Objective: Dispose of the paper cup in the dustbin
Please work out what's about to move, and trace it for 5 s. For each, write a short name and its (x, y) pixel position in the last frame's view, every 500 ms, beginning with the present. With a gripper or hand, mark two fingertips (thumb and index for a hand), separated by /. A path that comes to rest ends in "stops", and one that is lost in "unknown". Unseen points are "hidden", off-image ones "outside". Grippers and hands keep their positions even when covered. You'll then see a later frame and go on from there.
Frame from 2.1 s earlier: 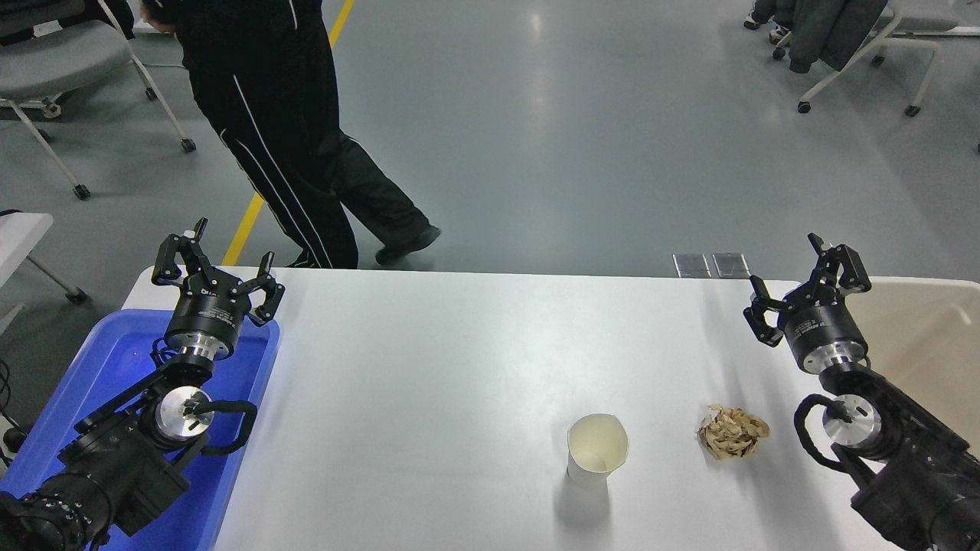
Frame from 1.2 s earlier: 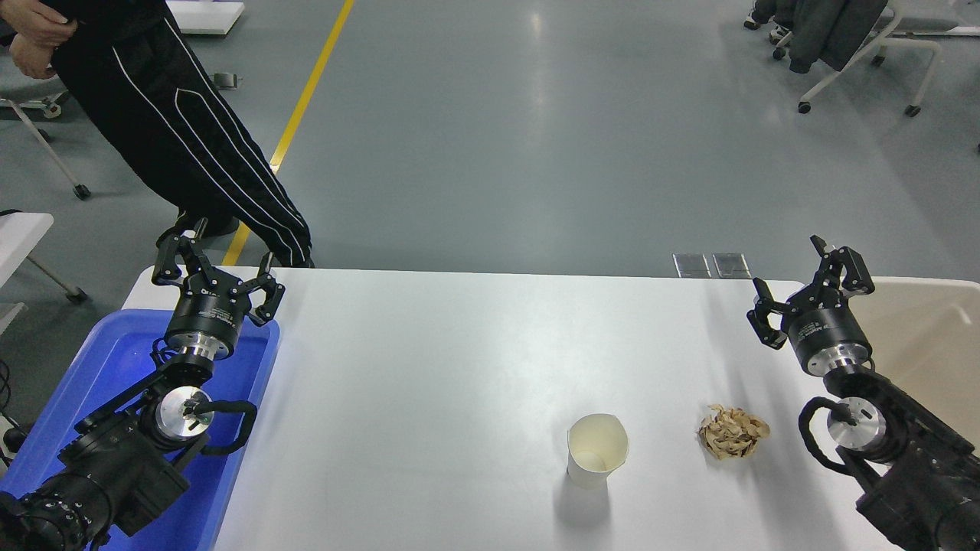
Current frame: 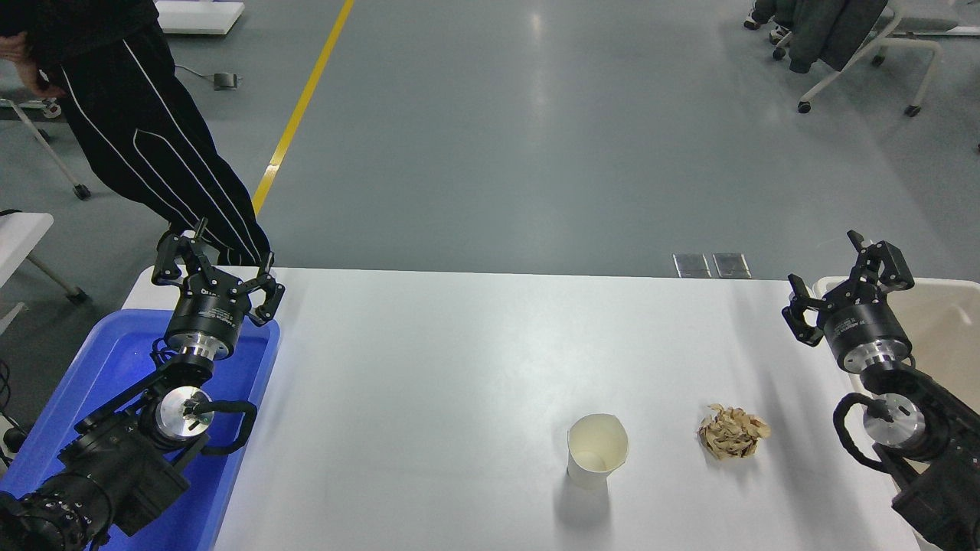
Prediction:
white paper cup: (596, 450) (596, 450) (596, 450) (596, 450) (596, 450) (596, 450) (594, 450) (588, 450) (585, 443) (593, 402) (614, 332)
right gripper: (792, 275)/(851, 233) (772, 253)/(829, 198) (675, 290)/(659, 245) (606, 367)/(585, 353) (594, 436)/(577, 419) (607, 457)/(590, 439) (606, 458)/(592, 440) (609, 452)/(598, 433) (610, 443)/(599, 425) (620, 398)/(606, 381) (644, 325)/(626, 310)
right hand: (37, 67)/(60, 93) (14, 46)/(19, 101) outside outside (6, 54)/(20, 63) outside outside outside outside outside outside

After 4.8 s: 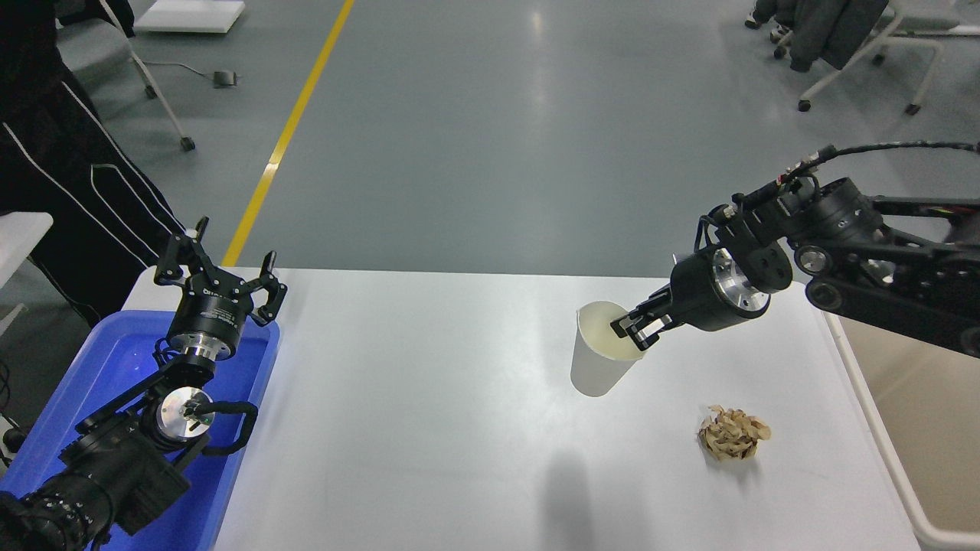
white paper cup: (606, 347) (627, 306) (706, 279) (853, 272) (957, 312) (975, 346) (965, 379) (967, 390) (966, 395) hidden hidden
right gripper: (634, 341)/(617, 326) (660, 297)/(642, 284) (744, 271)/(725, 262) (900, 271)/(883, 266) outside outside outside outside outside outside outside

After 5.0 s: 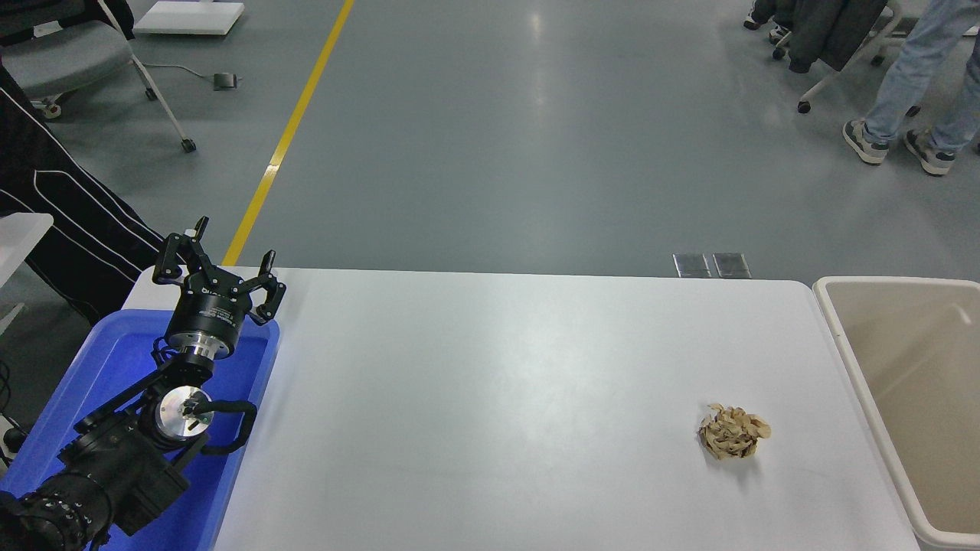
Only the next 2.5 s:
right gripper: outside outside (867, 302)/(899, 244) (764, 268)/(811, 219) (740, 279)/(784, 233) (740, 276)/(790, 233)
left hand: outside outside outside outside (58, 127)/(44, 136) (110, 107)/(96, 118)
right hand: outside outside outside outside (61, 61)/(61, 73) (128, 40)/(125, 52)

